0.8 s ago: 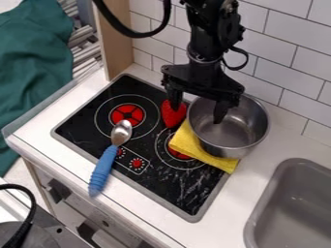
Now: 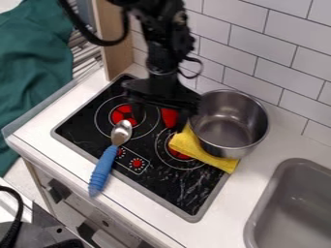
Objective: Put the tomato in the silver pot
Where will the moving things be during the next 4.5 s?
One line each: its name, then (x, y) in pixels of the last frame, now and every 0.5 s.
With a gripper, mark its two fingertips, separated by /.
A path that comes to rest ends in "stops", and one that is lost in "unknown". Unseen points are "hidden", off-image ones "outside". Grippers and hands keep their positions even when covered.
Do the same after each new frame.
red toy strawberry: (173, 112) (174, 112) (175, 111) (171, 114) (170, 95) (234, 85) (271, 89) (266, 113) (261, 137) (258, 156)
silver pot: (229, 124) (233, 125) (238, 126) (240, 128) (260, 137) stops
black robot gripper: (138, 122)/(179, 132) (147, 119)/(187, 127) (155, 116)/(194, 123) (155, 118)/(188, 125) (152, 98)/(188, 103) (215, 89)/(252, 99) (252, 86)/(288, 100) (248, 92)/(286, 108) (243, 98)/(283, 117) (240, 103)/(280, 123)

